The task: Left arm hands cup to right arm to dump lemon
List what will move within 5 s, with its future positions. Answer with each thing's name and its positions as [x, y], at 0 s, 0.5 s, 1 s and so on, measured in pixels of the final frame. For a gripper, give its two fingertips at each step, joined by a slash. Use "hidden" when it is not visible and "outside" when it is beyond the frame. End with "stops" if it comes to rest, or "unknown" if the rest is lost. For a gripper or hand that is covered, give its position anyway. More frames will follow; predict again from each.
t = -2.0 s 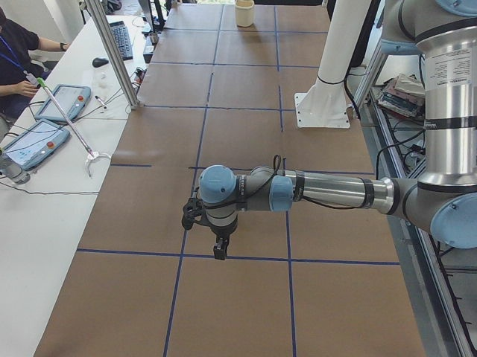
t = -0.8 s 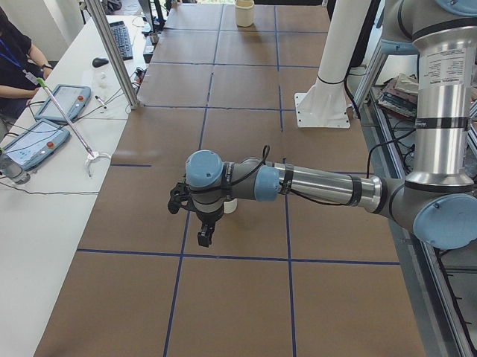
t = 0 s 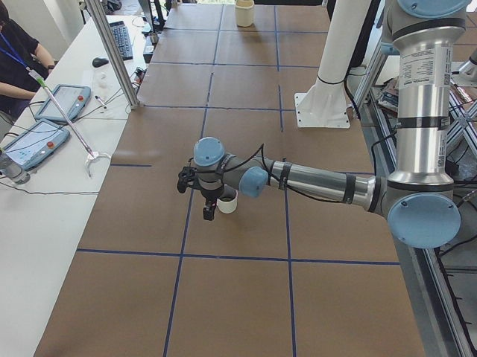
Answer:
white mug: [226, 201] [226, 201] [226, 201] [226, 200] [225, 198] [218, 177] [215, 153] [213, 128] [212, 110] [215, 103] [220, 94]
robot's left gripper: [211, 218]/[217, 196] [214, 215]/[217, 195] [217, 214]/[219, 196] [223, 209]/[224, 201] [225, 202]/[225, 201] [218, 182]/[218, 181] [208, 146]/[208, 146] [209, 124]/[209, 123] [213, 112]/[213, 111] [216, 104]/[216, 103] [222, 94]/[221, 93]
robot's right gripper: [246, 0]/outside [246, 0]/outside [246, 0]/outside [246, 0]/outside [246, 0]/outside [243, 0]/outside [232, 12]/[224, 7] [222, 34]/[211, 31] [223, 53]/[211, 49] [234, 73]/[221, 68] [240, 79]/[228, 72]

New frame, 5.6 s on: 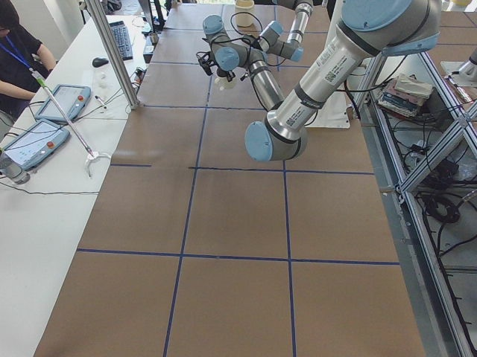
white mug: [227, 83] [228, 82] [230, 81] [232, 80] [233, 79] [233, 78] [233, 76] [224, 62] [216, 48] [207, 35] [221, 22]
robot's left gripper: [230, 82]/[230, 81] [233, 79]/[233, 79] [234, 80]/[234, 80] [235, 80]/[235, 79] [237, 77]/[237, 76] [239, 75]/[238, 75] [238, 79]/[233, 69] [227, 101]/[222, 85] [208, 140]/[211, 123] [196, 180]/[204, 162] [200, 189]/[205, 170]
robot's right gripper: [240, 80]/[229, 73] [240, 80]/[229, 72] [240, 80]/[229, 72] [240, 80]/[229, 72] [240, 80]/[228, 72] [240, 80]/[229, 73] [240, 80]/[229, 73] [238, 80]/[228, 73] [226, 71]/[218, 64] [211, 47]/[207, 39] [219, 24]/[217, 17]

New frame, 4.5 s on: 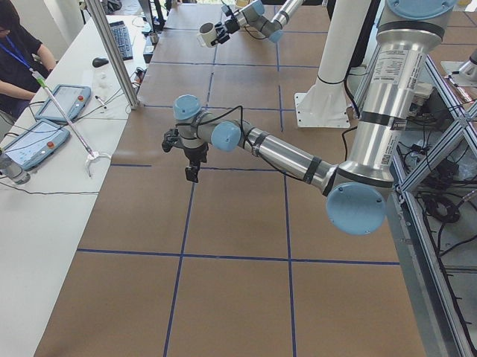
white mug: [207, 34] [221, 22] [235, 9] [243, 2] [244, 2] [244, 2] hidden hidden hidden hidden hidden
robot's right gripper: [211, 46]/[208, 38] [220, 24]/[218, 16] [233, 8]/[232, 3] [244, 6]/[243, 3] [246, 4]/[246, 7] outside/[246, 7] outside/[245, 4] outside outside stops

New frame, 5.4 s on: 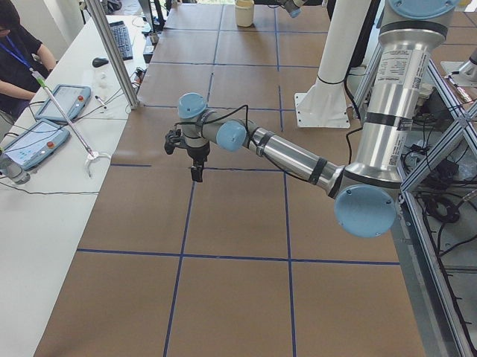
white mug: hidden hidden hidden hidden hidden hidden hidden hidden [206, 15] [200, 31] hidden
robot's left gripper: [200, 181]/[204, 162] [200, 181]/[204, 162] [200, 181]/[204, 162] [200, 181]/[204, 162] [200, 181]/[205, 162] [200, 183]/[205, 164] [200, 182]/[205, 163] [199, 178]/[204, 159] [198, 166]/[203, 147] [198, 143]/[200, 125] [198, 123]/[198, 106]
robot's right gripper: outside outside outside outside outside outside outside [220, 6]/[218, 3] [210, 22]/[205, 16] [204, 48]/[199, 40] [201, 75]/[197, 65]

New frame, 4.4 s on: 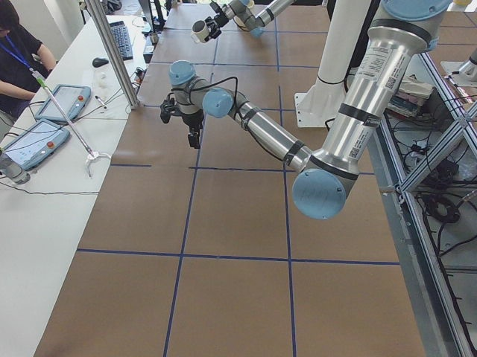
white mug: [200, 31] hidden hidden hidden [213, 83] [214, 86] [214, 87] [215, 88] [215, 89] [213, 90] [211, 94]
robot's left gripper: [198, 149]/[200, 131] [199, 128]/[200, 111] [201, 111]/[199, 95] [210, 100]/[207, 85] [211, 95]/[207, 81] [213, 97]/[210, 85] [215, 96]/[213, 86] [216, 95]/[214, 86] [216, 91]/[216, 89] stops
robot's right gripper: [205, 41]/[200, 33] [201, 70]/[197, 60] [204, 85]/[201, 74] [212, 91]/[209, 80] [216, 95]/[212, 83] [216, 96]/[213, 84] [217, 96]/[213, 84] [217, 96]/[213, 85] [217, 96]/[213, 85] stops

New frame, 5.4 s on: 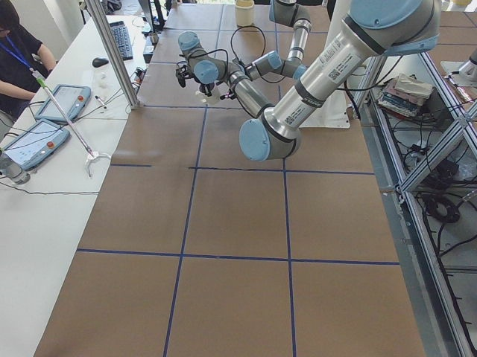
white mug: [209, 96] [192, 104] [198, 128] [207, 154] [214, 178] [218, 195] [221, 202] [223, 203] stops
robot's left gripper: [210, 96]/[210, 96] [192, 105]/[192, 104] [181, 130]/[181, 129] [197, 152]/[197, 151] [217, 183]/[217, 182] [219, 198]/[219, 197] [219, 208]/[219, 207] [222, 206]/[222, 205] [221, 207]/[224, 195] [214, 225]/[221, 204] [216, 246]/[223, 221]
robot's right gripper: [221, 99]/[216, 86] [221, 97]/[216, 85] [216, 93]/[211, 82] [202, 86]/[198, 76] [197, 64]/[195, 57] [196, 44]/[194, 37] [197, 29]/[194, 23] [200, 27]/[196, 20] [205, 24]/[202, 17] [213, 12]/[210, 5] outside

